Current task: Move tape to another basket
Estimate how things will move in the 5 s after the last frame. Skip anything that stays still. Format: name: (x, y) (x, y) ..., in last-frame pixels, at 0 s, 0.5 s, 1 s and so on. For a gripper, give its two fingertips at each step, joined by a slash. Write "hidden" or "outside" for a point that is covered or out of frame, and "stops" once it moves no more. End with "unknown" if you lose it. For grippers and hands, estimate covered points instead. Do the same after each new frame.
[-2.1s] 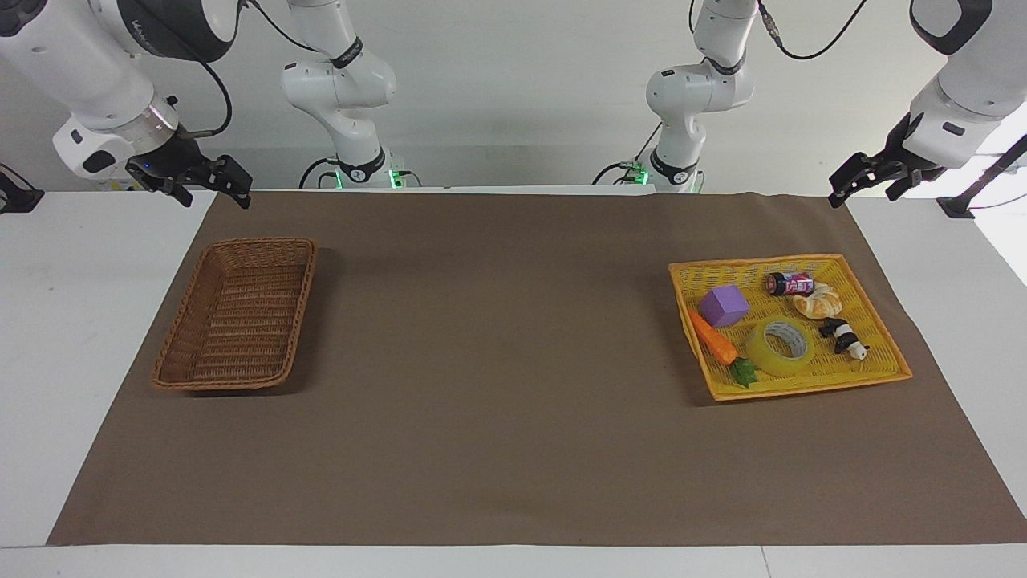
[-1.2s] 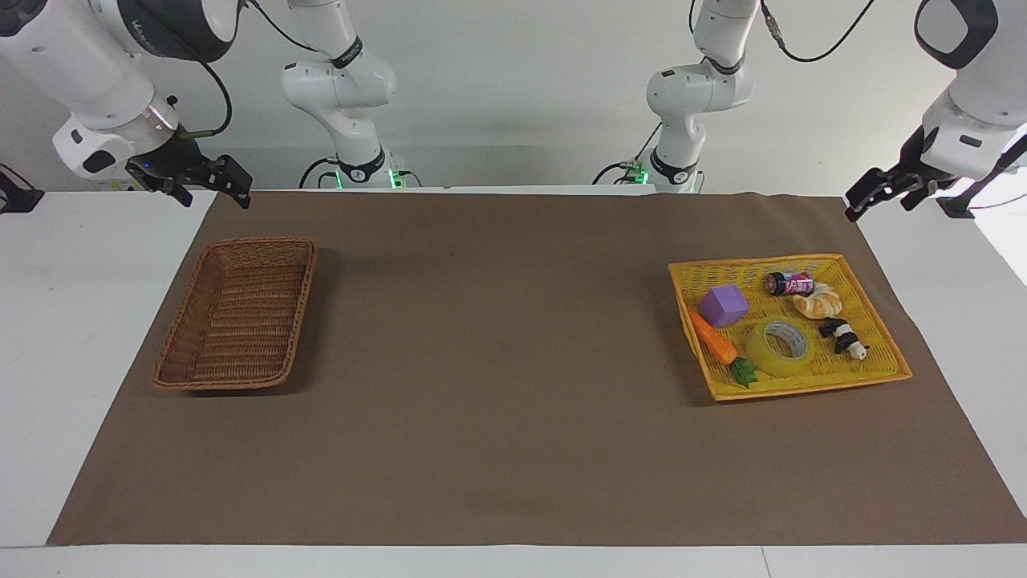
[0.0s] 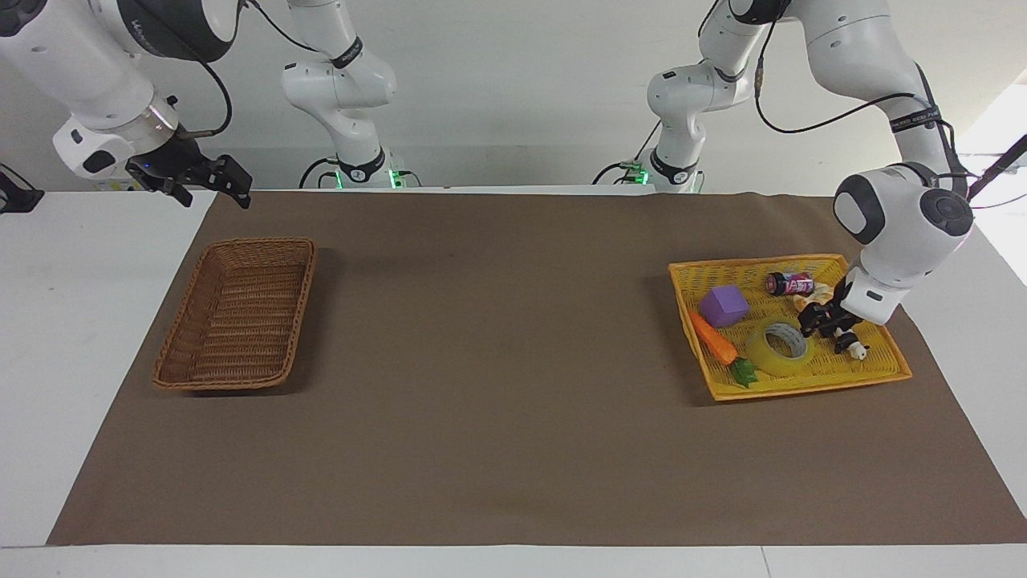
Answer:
yellow tape roll: (781, 345) (781, 345) (783, 348) (761, 332) (693, 312) (613, 303) (601, 300) (607, 305) stops
robot's left gripper: (806, 334)/(841, 328) (786, 349)/(818, 343) (791, 351)/(801, 349) (800, 337)/(808, 335) (667, 318)/(676, 315) (622, 308)/(631, 305) (614, 306)/(624, 304) (617, 311)/(627, 309) stops
robot's right gripper: (191, 203)/(245, 204) (191, 203)/(245, 204) (191, 203)/(245, 204) (191, 203)/(245, 204) (191, 203)/(245, 204) (194, 201)/(248, 202) (318, 239)/(358, 216) (481, 302)/(506, 279) (546, 305)/(571, 286) (566, 301)/(592, 282) (574, 303)/(597, 286)

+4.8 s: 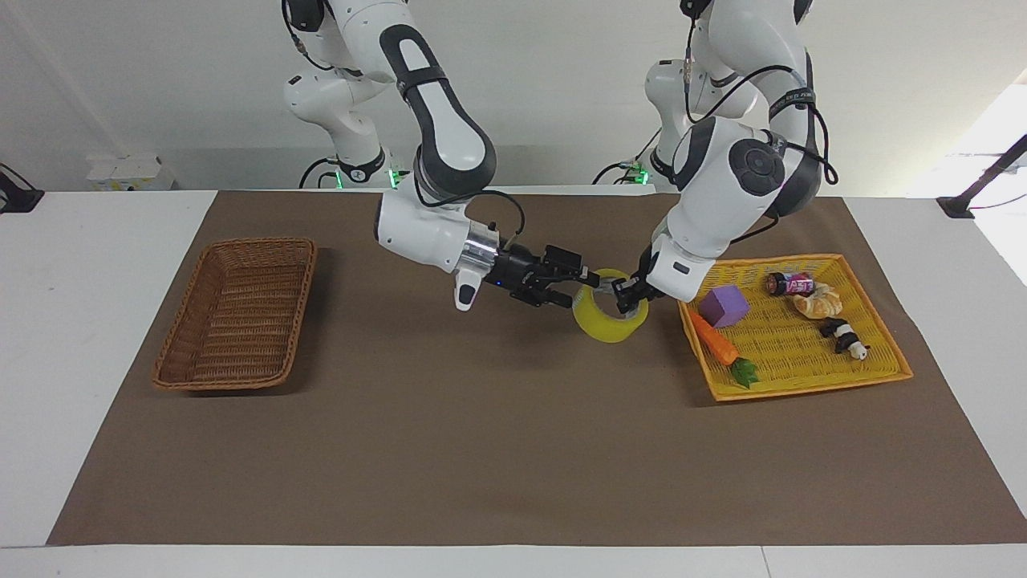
yellow tape roll: (610, 307) (610, 307) (610, 308) (610, 308) (565, 317) (375, 310) (259, 281) (253, 291) (248, 293) (241, 305) (241, 305)
robot's left gripper: (621, 311)/(631, 308) (622, 311)/(631, 308) (617, 310)/(637, 305) (742, 274)/(784, 261) (833, 258)/(871, 244) (848, 242)/(891, 224) (861, 222)/(907, 206) (854, 226)/(899, 211) (844, 224)/(889, 210) stops
robot's right gripper: (571, 302)/(597, 282) (581, 302)/(596, 290) (580, 303)/(595, 292) (580, 304)/(595, 293) (548, 314)/(564, 302) (366, 318)/(374, 304) (223, 280)/(230, 265) (231, 294)/(239, 280) (227, 298)/(239, 280) (189, 291)/(233, 266) (203, 237)/(257, 228)

